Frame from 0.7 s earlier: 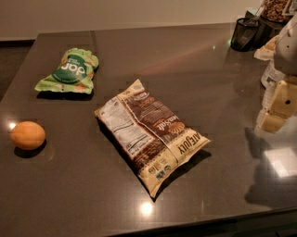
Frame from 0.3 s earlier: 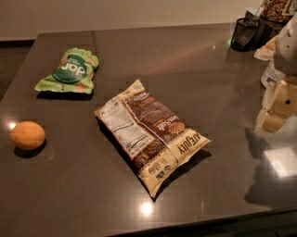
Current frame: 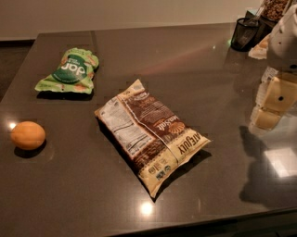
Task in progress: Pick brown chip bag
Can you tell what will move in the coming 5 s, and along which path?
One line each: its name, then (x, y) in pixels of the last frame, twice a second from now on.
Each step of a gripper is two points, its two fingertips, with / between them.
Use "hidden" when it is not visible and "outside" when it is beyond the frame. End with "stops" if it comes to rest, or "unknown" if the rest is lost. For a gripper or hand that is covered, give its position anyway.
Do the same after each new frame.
brown chip bag: (149, 133) (149, 133) (149, 133) (149, 133) (149, 133) (149, 133) (149, 134) (149, 132) (148, 125) (145, 117) (143, 101)
robot gripper: (257, 132)/(256, 112) (222, 140)/(221, 121) (195, 147)/(195, 128) (177, 152)/(179, 133) (168, 153)/(170, 134) (161, 154)/(164, 135) (160, 153)/(163, 137) (161, 148)/(163, 138) (164, 138)/(165, 134) (163, 128)/(164, 124) (162, 112)/(163, 108)

